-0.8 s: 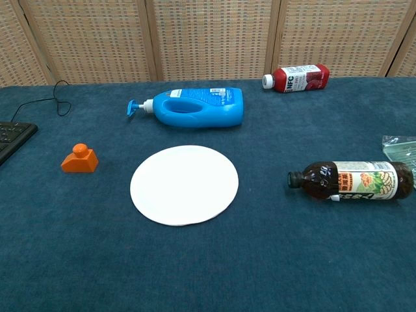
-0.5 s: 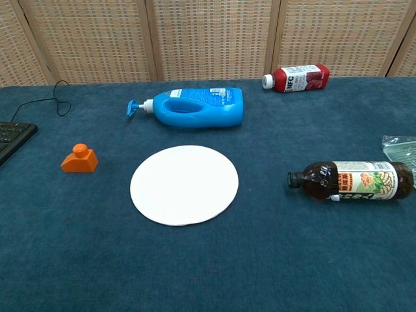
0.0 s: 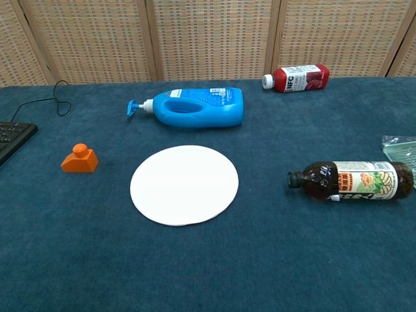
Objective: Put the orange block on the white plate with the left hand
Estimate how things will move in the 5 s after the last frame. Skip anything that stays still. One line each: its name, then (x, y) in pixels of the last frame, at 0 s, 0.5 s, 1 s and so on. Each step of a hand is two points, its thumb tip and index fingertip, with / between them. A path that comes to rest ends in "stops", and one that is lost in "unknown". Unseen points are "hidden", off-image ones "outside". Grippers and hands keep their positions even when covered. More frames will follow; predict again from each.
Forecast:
orange block: (81, 161) (81, 161) (81, 161) (81, 161) (81, 161) (79, 162) (76, 164) (98, 149) (140, 149) (180, 164) (187, 165)
left robot hand: outside outside outside (37, 153)/(61, 117) (59, 163)/(77, 134) (69, 170)/(83, 148) (71, 171)/(79, 151) (95, 157)/(101, 136) (136, 157)/(143, 135) (176, 171)/(183, 148) (180, 166)/(195, 132)

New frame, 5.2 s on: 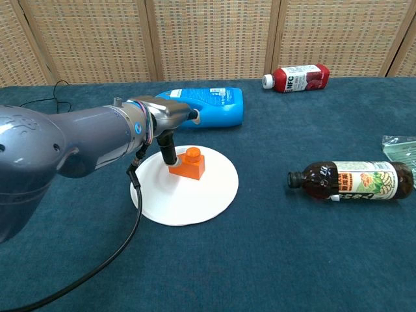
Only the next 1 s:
left robot hand: (180, 161)/(198, 123) (150, 127)/(173, 73) (22, 82)/(0, 19)

